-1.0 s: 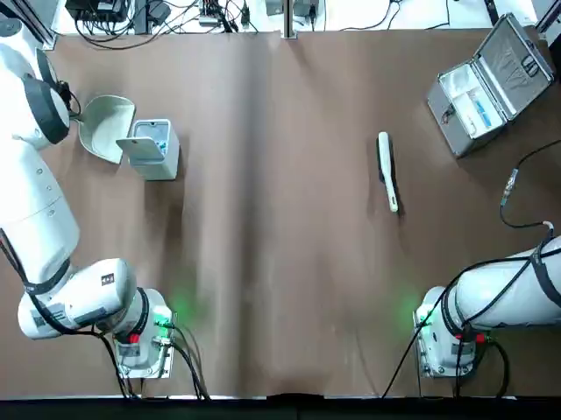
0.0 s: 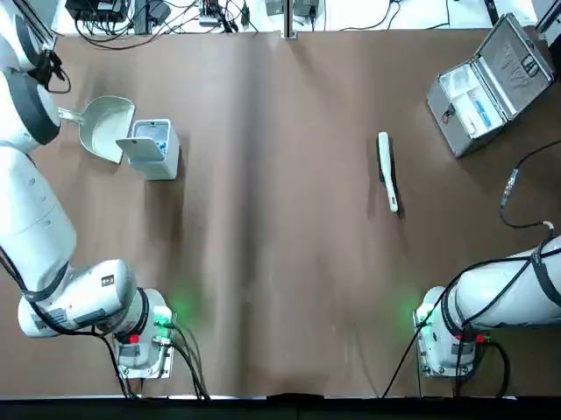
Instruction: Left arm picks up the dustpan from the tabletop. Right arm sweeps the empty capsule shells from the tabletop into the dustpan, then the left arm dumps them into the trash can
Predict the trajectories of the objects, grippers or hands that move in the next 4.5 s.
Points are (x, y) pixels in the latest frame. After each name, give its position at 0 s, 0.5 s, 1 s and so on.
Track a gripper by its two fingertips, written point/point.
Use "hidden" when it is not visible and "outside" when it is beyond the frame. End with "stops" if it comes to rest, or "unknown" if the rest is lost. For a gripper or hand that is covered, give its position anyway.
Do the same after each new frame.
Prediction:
left gripper: (47, 100)/(53, 87) (58, 62)/(70, 66) (64, 39)/(82, 46) outside outside outside outside outside outside outside

